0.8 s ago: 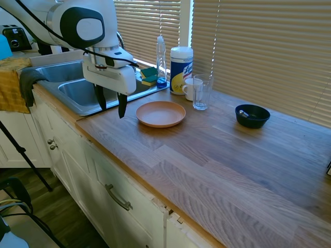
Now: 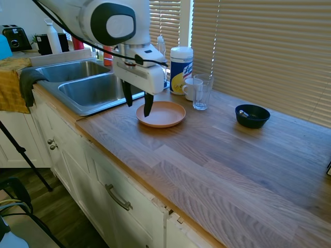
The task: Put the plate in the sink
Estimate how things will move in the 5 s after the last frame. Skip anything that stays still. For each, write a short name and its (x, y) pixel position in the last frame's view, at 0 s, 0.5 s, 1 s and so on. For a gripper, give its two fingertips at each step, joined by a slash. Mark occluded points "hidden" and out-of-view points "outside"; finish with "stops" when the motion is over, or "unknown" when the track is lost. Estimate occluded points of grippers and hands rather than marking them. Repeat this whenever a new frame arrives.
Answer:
orange plate: (161, 114) (161, 114) (161, 114) (160, 114) (159, 113) (158, 113) (155, 108) (151, 101) (139, 94) (120, 87) (101, 80)
gripper: (150, 115)/(135, 105) (175, 122)/(161, 110) (183, 122)/(169, 109) (184, 122)/(170, 109) (181, 123)/(171, 113) (179, 122)/(174, 117) (175, 119)/(175, 118) (172, 116)/(172, 116) (156, 92)/(156, 92) (137, 79)/(137, 79) (113, 78)/(113, 78)

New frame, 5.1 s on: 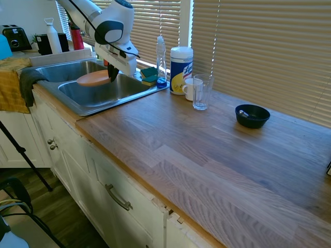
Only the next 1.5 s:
orange plate: (96, 79) (99, 94) (101, 100) (102, 103)
gripper: (112, 80)/(112, 80) (113, 93)/(113, 93) (116, 100)/(116, 100) (117, 100)/(115, 99)

